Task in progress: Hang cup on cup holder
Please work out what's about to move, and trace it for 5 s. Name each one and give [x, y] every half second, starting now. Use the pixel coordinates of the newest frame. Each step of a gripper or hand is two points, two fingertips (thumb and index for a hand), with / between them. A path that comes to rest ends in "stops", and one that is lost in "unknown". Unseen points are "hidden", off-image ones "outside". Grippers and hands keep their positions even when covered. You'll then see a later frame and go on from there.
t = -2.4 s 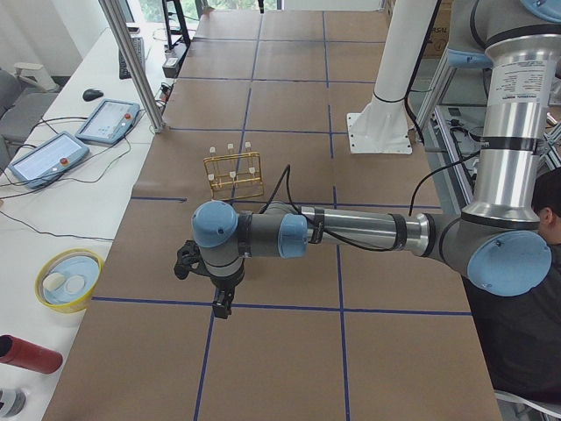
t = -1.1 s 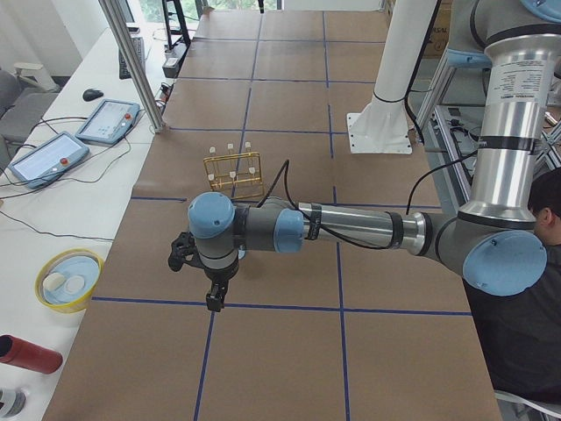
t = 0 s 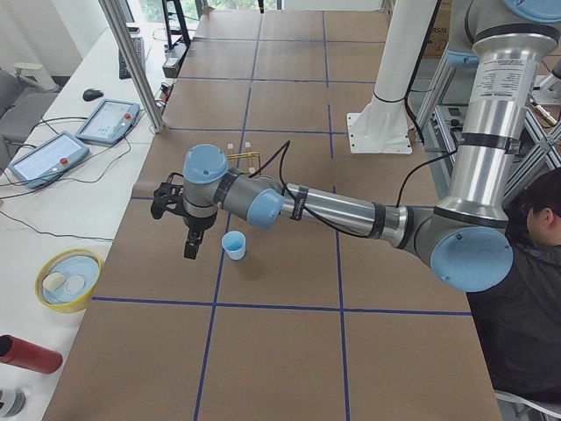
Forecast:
robot's left gripper: [192, 255]/[202, 227] [194, 230]/[202, 205] [213, 210]/[217, 187] [232, 216]/[233, 192] [246, 229]/[243, 205] [254, 241]/[252, 218] [250, 254]/[248, 232] [246, 253]/[244, 231] [240, 257]/[237, 235] [231, 258]/[228, 236] [223, 258]/[221, 236]

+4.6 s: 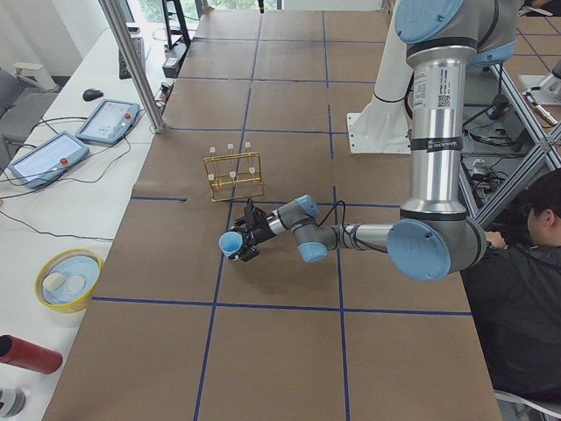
light blue cup: [231, 245] [229, 245] [226, 245] [225, 245] [227, 243] [227, 243] [227, 243] [227, 241] [228, 237] [228, 232] [230, 213]
person's hand: [487, 242]/[484, 234] [484, 242]/[479, 235] [480, 242]/[475, 236] [478, 242]/[472, 237] [478, 242]/[472, 236] [478, 242]/[472, 236] [478, 242]/[472, 237] [480, 242]/[474, 236] [483, 241]/[478, 235] [487, 240]/[482, 234] outside
robot's left gripper: [229, 258]/[226, 236] [222, 258]/[220, 237] [222, 261]/[220, 240] [225, 261]/[223, 240] [226, 258]/[225, 237] [228, 259]/[227, 238] [227, 259]/[225, 240] [226, 259]/[225, 241] [226, 259]/[225, 242] [227, 250]/[226, 235] [227, 230]/[228, 215]

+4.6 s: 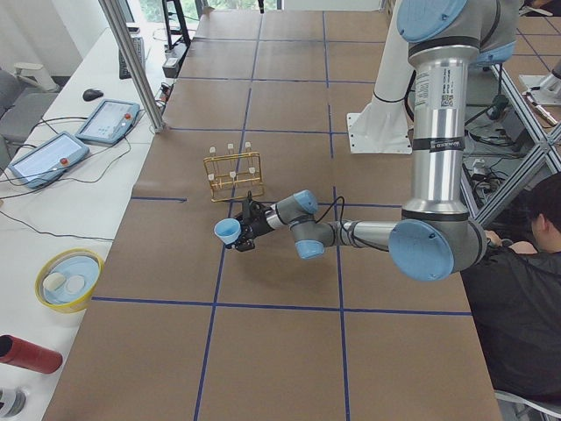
light blue cup: [228, 232] [231, 207] [233, 188] [234, 182] [231, 181] [231, 180] [237, 175] [244, 172] [252, 170] stops
robot's left gripper: [226, 246]/[226, 231] [227, 224]/[229, 210] [224, 201]/[231, 193] [223, 190]/[232, 188] [217, 190]/[226, 195] [218, 180]/[225, 193] [225, 170]/[230, 189] [231, 159]/[234, 180] [242, 161]/[244, 181] stops

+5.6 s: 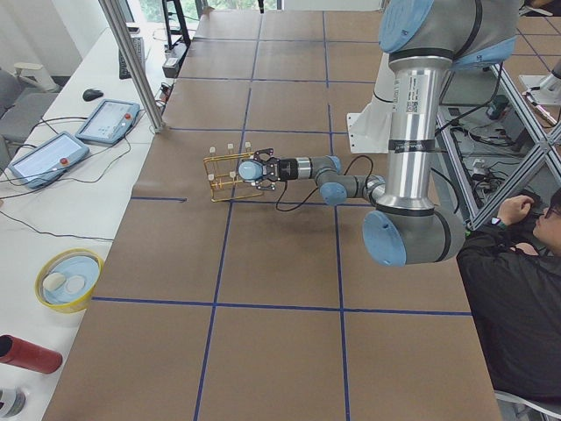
person's hand: [528, 210]/[532, 200] [532, 211]/[531, 202] [537, 212]/[530, 204] [541, 213]/[529, 206] [542, 216]/[529, 209] [542, 217]/[529, 211] [543, 216]/[531, 210] [542, 216]/[530, 210] [541, 216]/[528, 210] [538, 216]/[525, 211] [532, 219]/[520, 212]
robot's left gripper: [241, 162]/[243, 181] [240, 162]/[241, 180] [240, 164]/[241, 182] [241, 164]/[242, 181] [244, 163]/[245, 180] [248, 160]/[249, 178] [249, 162]/[250, 179] [251, 158]/[252, 183] [252, 156]/[252, 181] [255, 157]/[255, 181] [257, 163]/[259, 173]

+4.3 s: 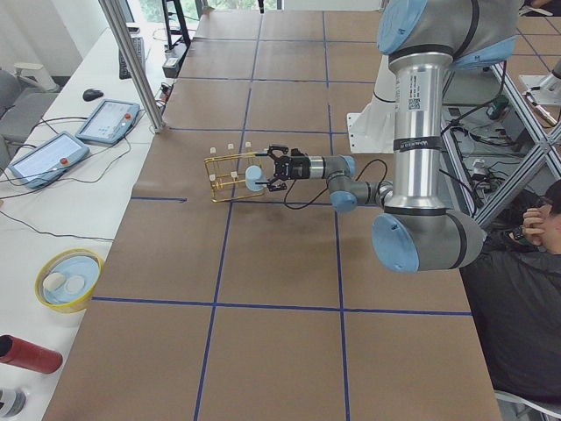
person's hand: [540, 216]/[527, 210] [534, 218]/[522, 212] [529, 220]/[518, 213] [539, 226]/[529, 219] [548, 232]/[540, 225] outside outside outside outside outside outside
robot's left gripper: [254, 156]/[254, 181] [256, 162]/[257, 178] [254, 165]/[260, 165] [246, 171]/[261, 161] [245, 196]/[265, 184] [242, 211]/[262, 194] [237, 232]/[252, 207] [239, 275]/[248, 245] [247, 309]/[257, 279] [241, 313]/[249, 281] [236, 314]/[245, 282]

